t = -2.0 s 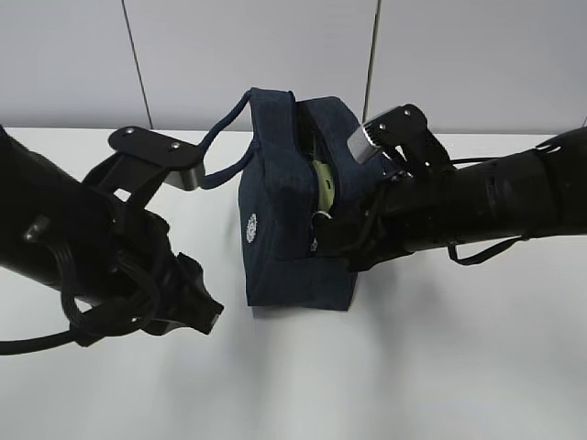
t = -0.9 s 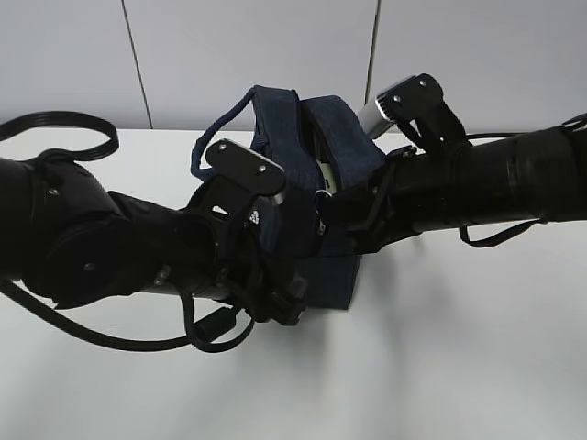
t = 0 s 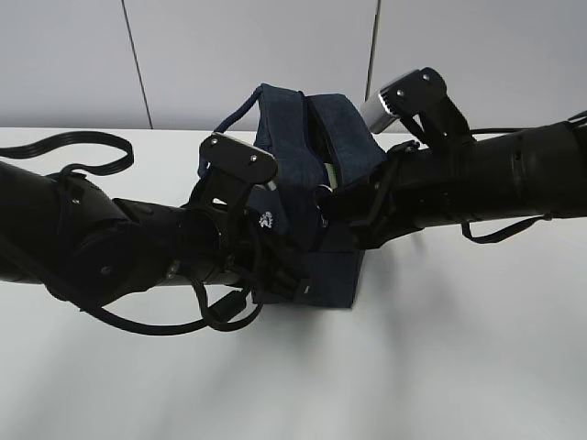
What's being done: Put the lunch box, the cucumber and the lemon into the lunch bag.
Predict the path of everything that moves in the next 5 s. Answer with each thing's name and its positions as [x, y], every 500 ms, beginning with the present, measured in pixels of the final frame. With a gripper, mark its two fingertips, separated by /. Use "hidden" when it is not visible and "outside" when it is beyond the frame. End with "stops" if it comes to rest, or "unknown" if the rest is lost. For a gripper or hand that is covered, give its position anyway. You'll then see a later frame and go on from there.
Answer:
dark blue lunch bag: [306, 198] [305, 200] [304, 200] [304, 203] [301, 207] [297, 207] [295, 206] [294, 207] [293, 208] [291, 209] [288, 210]
robot's left gripper: [299, 252]/[300, 253] [296, 256]/[298, 257] [296, 258]/[297, 258] [300, 269]/[301, 269] [297, 278]/[298, 279] [279, 280]/[280, 281] [239, 276]/[254, 284] [208, 152]/[245, 159] [209, 95]/[244, 96] [252, 137]/[283, 137] [276, 145]/[277, 145]
robot's right gripper: [321, 208]/[321, 208] [319, 151]/[319, 151] [312, 114]/[312, 114] [296, 92]/[296, 92] [283, 79]/[283, 79] [297, 79]/[297, 79] [307, 80]/[307, 80] [308, 79]/[308, 79] [308, 79]/[308, 79] [308, 79]/[308, 79] [313, 80]/[313, 80]

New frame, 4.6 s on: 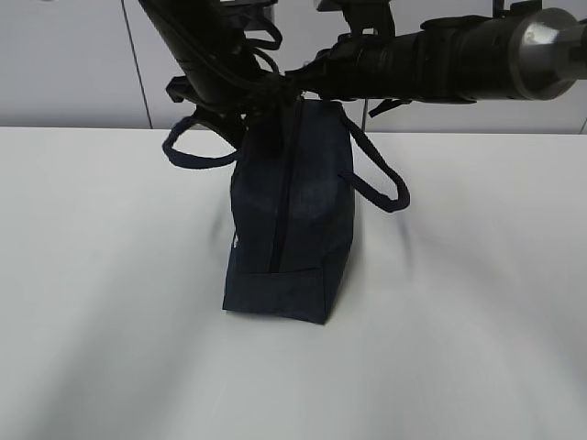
dark blue lunch bag: [291, 209] [287, 210] [284, 212] [282, 213] [283, 216] [284, 218] [285, 220] [288, 225] [286, 224] stops
robot's left gripper: [258, 145]/[286, 145] [276, 146]/[276, 146] [276, 150]/[276, 150] [278, 150]/[278, 150] [279, 153]/[279, 153] [283, 151]/[283, 151] [284, 151]/[284, 151] [287, 154]/[287, 154] [287, 156]/[287, 156] stops
robot's right gripper: [308, 79]/[308, 79] [314, 80]/[314, 80] [315, 88]/[315, 88] [309, 90]/[309, 90] [301, 93]/[301, 93] [313, 104]/[313, 104] [313, 112]/[313, 112] [314, 120]/[314, 120] [317, 109]/[317, 109] [309, 107]/[332, 108] [308, 60]/[336, 57]

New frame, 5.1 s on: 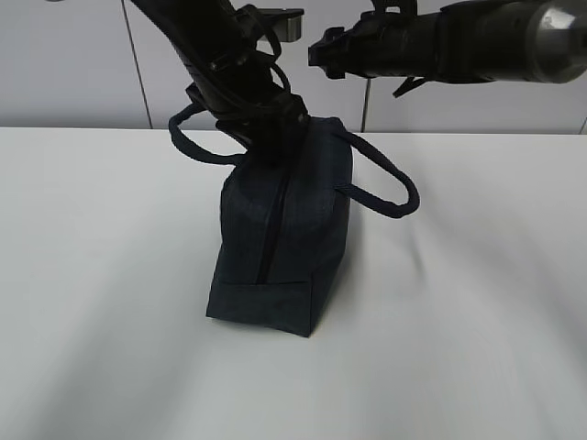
dark blue lunch bag: [283, 223] [282, 222] [281, 221] [278, 221] [275, 221] [273, 219] [272, 218] [272, 218] [275, 219] [279, 218] [290, 207]
robot's left gripper: [287, 159]/[287, 159] [288, 154]/[288, 154] [285, 152]/[285, 152] [281, 156]/[281, 156] [279, 156]/[280, 156] [247, 123]/[273, 126] [275, 110]/[303, 108] [299, 154]/[336, 158] [319, 165]/[341, 171] [334, 167]/[334, 167] [333, 160]/[334, 161]
robot's right gripper: [314, 59]/[342, 56] [332, 50]/[355, 46] [368, 84]/[384, 79] [443, 130]/[460, 123] [493, 135]/[513, 127] [497, 128]/[517, 120] [497, 128]/[517, 120] [497, 128]/[518, 121] [497, 128]/[518, 121] [509, 128]/[530, 120] [523, 127]/[544, 117]

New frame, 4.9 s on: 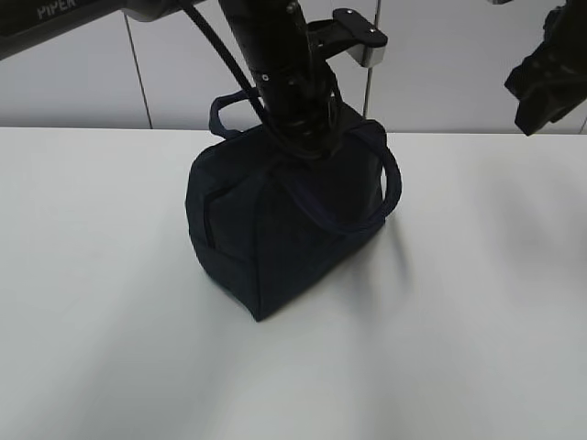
dark blue lunch bag: [287, 208] [299, 204] [311, 200] [320, 196] stops
robot's left gripper: [333, 161]/[333, 162] [342, 163]/[342, 164] [343, 164]/[343, 165] [350, 149]/[353, 181] [329, 115]/[350, 142] [330, 102]/[365, 115] [330, 92]/[365, 103] [330, 92]/[365, 101] [329, 91]/[363, 101] [330, 96]/[362, 105] [331, 96]/[363, 105]
robot's right gripper: [522, 128]/[543, 118] [524, 127]/[545, 117] [525, 127]/[546, 117] [524, 126]/[547, 118] [561, 98]/[585, 100] [492, 126]/[509, 137] [486, 146]/[492, 160] [473, 162]/[478, 173] [472, 162]/[476, 167] [469, 142]/[472, 157] [435, 144]/[440, 163]

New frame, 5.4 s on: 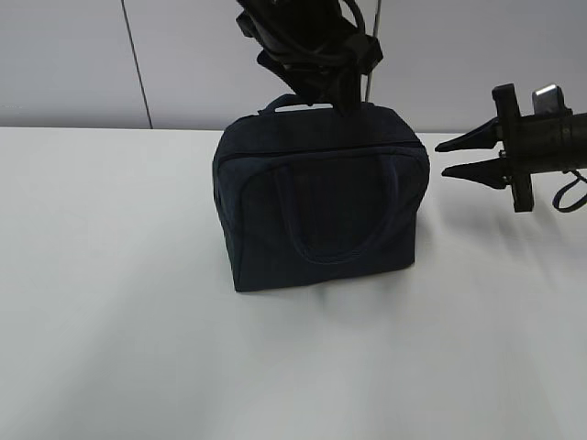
robot's right gripper: [437, 149]/[441, 170] [426, 158]/[431, 179] [430, 167]/[436, 188] [429, 159]/[433, 181] [419, 165]/[423, 187] [418, 158]/[421, 180] [416, 162]/[420, 183] [417, 164]/[420, 181] [417, 165]/[420, 181] [417, 168]/[419, 178] [419, 176]/[419, 176]

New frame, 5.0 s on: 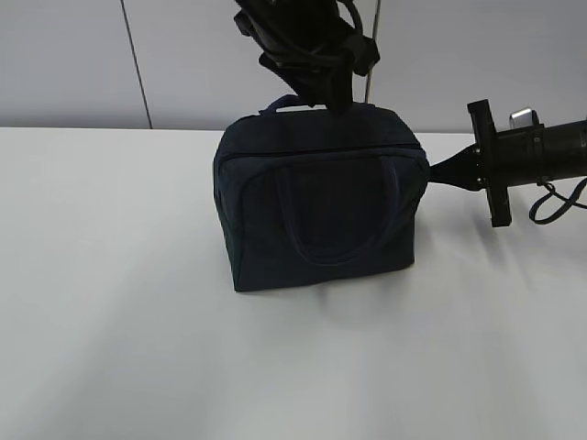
dark blue lunch bag: [320, 196] [320, 196] [320, 196] [320, 196] [320, 196] [320, 195] [315, 193] [315, 197] [313, 203] [298, 205] [289, 204]
robot's left gripper: [332, 96]/[355, 103] [333, 97]/[354, 103] [334, 97]/[354, 103] [337, 134]/[356, 145] [333, 149]/[360, 170] [341, 168]/[342, 168] [347, 151]/[347, 151] [345, 168]/[345, 168] [335, 190]/[335, 190] [303, 181]/[304, 182] [289, 176]/[289, 176]
robot's right gripper: [419, 176]/[419, 176] [419, 175]/[419, 175] [438, 163]/[438, 163] [442, 166]/[442, 166] [443, 166]/[443, 166] [448, 175]/[448, 175] [443, 178]/[443, 178] [445, 158]/[445, 158] [452, 176]/[456, 177] [447, 184]/[459, 179] [451, 205]/[458, 198]

